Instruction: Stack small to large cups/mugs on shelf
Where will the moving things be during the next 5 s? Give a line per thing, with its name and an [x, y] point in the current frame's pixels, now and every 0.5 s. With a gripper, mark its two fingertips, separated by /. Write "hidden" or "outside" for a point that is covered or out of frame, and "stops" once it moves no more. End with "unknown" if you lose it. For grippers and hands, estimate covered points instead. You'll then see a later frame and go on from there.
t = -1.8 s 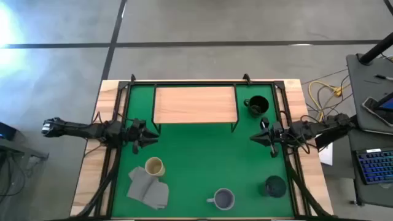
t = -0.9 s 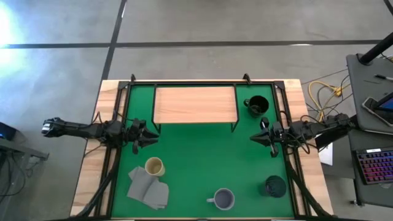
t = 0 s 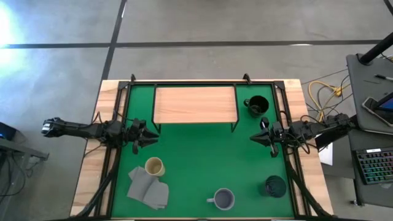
robot's right gripper: [250, 138]/[250, 138] [250, 138]/[250, 138] [250, 138]/[250, 138] [266, 120]/[266, 120] [268, 119]/[268, 119] [263, 121]/[263, 121] [265, 117]/[265, 117] [258, 123]/[259, 120] [270, 145]/[271, 140] [282, 162]/[285, 156] [276, 181]/[281, 176]

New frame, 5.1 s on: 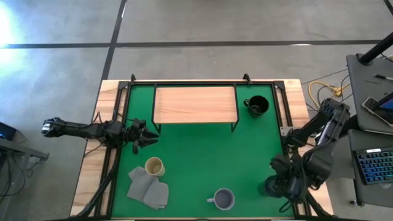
purple translucent tumbler: [273, 187] [273, 187] [273, 187] [273, 187] [273, 187] [271, 183] [252, 162] [229, 136] [224, 107] [226, 101] [228, 99]
robot's left gripper: [159, 137]/[158, 141] [159, 137]/[158, 141] [159, 137]/[158, 141] [159, 137]/[158, 141] [159, 137]/[158, 141] [159, 137]/[158, 141] [159, 137]/[158, 141] [159, 137]/[158, 141] [159, 137]/[158, 141] [159, 136]/[158, 142] [153, 125]/[151, 129]
robot's right gripper: [275, 181]/[280, 176] [280, 179]/[285, 175] [280, 180]/[285, 175] [277, 182]/[282, 177] [278, 181]/[281, 177] [276, 174]/[276, 174] [258, 153]/[258, 153] [239, 126]/[239, 126] [236, 98]/[236, 98] [235, 96]/[235, 96] [236, 92]/[236, 92]

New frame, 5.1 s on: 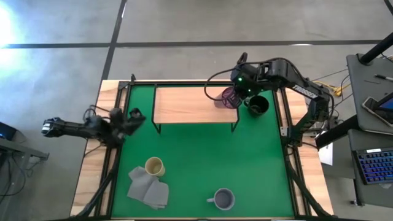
robot's left gripper: [146, 117]/[143, 121] [145, 97]/[144, 101] [185, 95]/[187, 100] [207, 94]/[209, 99] [215, 97]/[217, 102] [217, 99]/[219, 104] [217, 99]/[219, 104] [216, 100]/[217, 104] [208, 115]/[208, 120] [176, 136]/[176, 140] [152, 157]/[152, 161]
robot's right gripper: [236, 92]/[236, 92] [236, 91]/[236, 91] [235, 92]/[235, 92] [236, 93]/[236, 93] [236, 93]/[237, 93] [235, 95]/[236, 94] [231, 92]/[235, 89] [235, 83]/[241, 79] [254, 101]/[257, 98] [258, 146]/[261, 142] [248, 152]/[251, 149]

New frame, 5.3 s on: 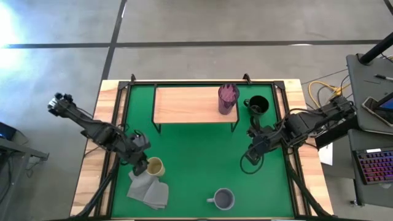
beige cup: [155, 167] [155, 167] [155, 167] [175, 160] [195, 154] [210, 151] [212, 151] [212, 148] stops
robot's left gripper: [148, 159]/[149, 163] [150, 158]/[153, 162] [150, 159]/[153, 163] [161, 166]/[161, 166] [193, 143]/[193, 143] [210, 143]/[210, 143] [213, 144]/[213, 145] [212, 141]/[213, 145] [198, 135]/[199, 139] [179, 133]/[181, 137] [163, 135]/[165, 138]
robot's right gripper: [246, 152]/[249, 149] [245, 152]/[248, 149] [246, 152]/[248, 149] [246, 152]/[248, 149] [247, 152]/[249, 149] [246, 149]/[248, 146] [246, 148]/[248, 145] [246, 147]/[248, 144] [240, 146]/[242, 144] [228, 148]/[232, 146] [213, 148]/[217, 147]

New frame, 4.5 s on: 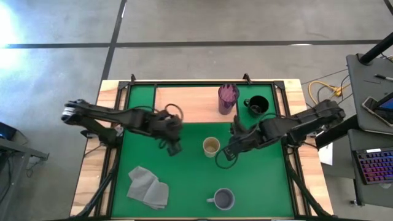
beige cup: [211, 147] [211, 147] [211, 147] [211, 147] [210, 143] [206, 134] [203, 124] [203, 118] [204, 111] [204, 107] [204, 104]
robot's left gripper: [179, 133]/[181, 137] [163, 135]/[165, 138] [161, 135]/[162, 139] [161, 135]/[163, 139] [161, 136]/[162, 139] [161, 136]/[162, 140] [167, 129]/[168, 132] [177, 105]/[179, 108] [189, 107]/[191, 110] [191, 104]/[193, 108] [193, 106]/[195, 109]
robot's right gripper: [228, 148]/[232, 146] [213, 148]/[217, 147] [218, 145]/[223, 144] [217, 147]/[221, 146] [215, 148]/[219, 147] [213, 147]/[213, 147] [214, 118]/[214, 118] [208, 110]/[208, 110] [209, 103]/[209, 103] [208, 102]/[208, 102] [207, 99]/[210, 97]

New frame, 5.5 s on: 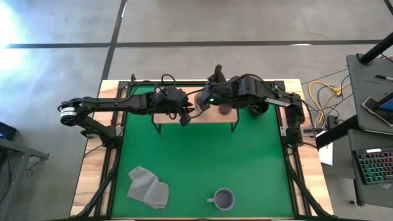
gray mug: [223, 199] [223, 199] [223, 199] [223, 199] [223, 199] [223, 199] [223, 199] [222, 198] [203, 176] [187, 158] [183, 154]
robot's left gripper: [193, 103]/[195, 107] [197, 103]/[199, 106] [182, 106]/[184, 110] [174, 118]/[175, 121] [173, 137]/[172, 140] [171, 149]/[170, 153] [169, 155]/[168, 158] [167, 157]/[166, 160] [164, 162]/[163, 166] [162, 157]/[161, 161] [163, 155]/[162, 158]
robot's right gripper: [210, 91]/[214, 88] [216, 88]/[220, 86] [237, 96]/[241, 95] [244, 171]/[246, 168] [234, 202]/[238, 202] [235, 202]/[239, 202] [230, 203]/[234, 202] [227, 198]/[231, 198] [210, 173]/[211, 173] [193, 153]/[194, 153] [190, 151]/[191, 150]

